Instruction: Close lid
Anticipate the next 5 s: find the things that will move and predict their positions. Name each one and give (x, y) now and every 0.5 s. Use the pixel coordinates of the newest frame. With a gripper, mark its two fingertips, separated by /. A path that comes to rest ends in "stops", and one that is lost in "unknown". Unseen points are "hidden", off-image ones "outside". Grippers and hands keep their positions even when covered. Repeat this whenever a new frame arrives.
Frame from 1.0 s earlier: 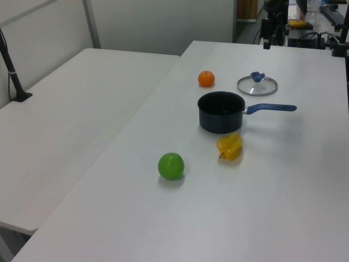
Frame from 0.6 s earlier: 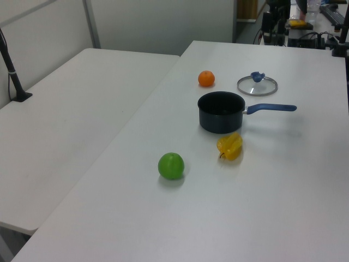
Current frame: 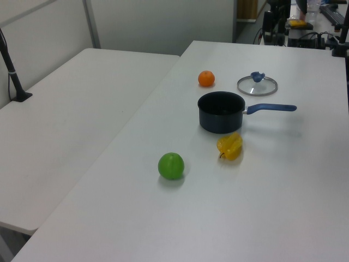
glass lid with blue knob: (257, 85) (257, 85) (257, 85) (257, 85) (257, 85) (257, 84) (256, 75) (255, 60) (235, 71) (225, 89) (221, 96)
gripper: (280, 34)/(268, 42) (278, 40)/(267, 48) (272, 57)/(262, 65) (264, 69)/(255, 77) (262, 73)/(255, 80) (261, 75)/(255, 81) (260, 66)/(254, 72) (260, 51)/(253, 54) (238, 62)/(232, 66) (228, 77)/(223, 84) (223, 86)/(218, 93)

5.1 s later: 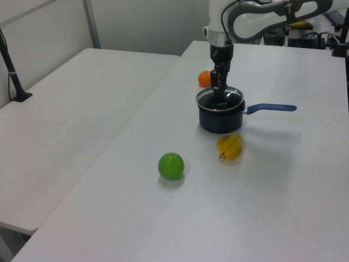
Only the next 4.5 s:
gripper: (222, 86)/(217, 94) (221, 89)/(216, 97) (223, 90)/(218, 98) (226, 89)/(221, 97) (228, 90)/(223, 98) (226, 90)/(221, 98) (224, 91)/(219, 99) (225, 85)/(217, 97) (238, 67)/(228, 78) (258, 51)/(249, 62)

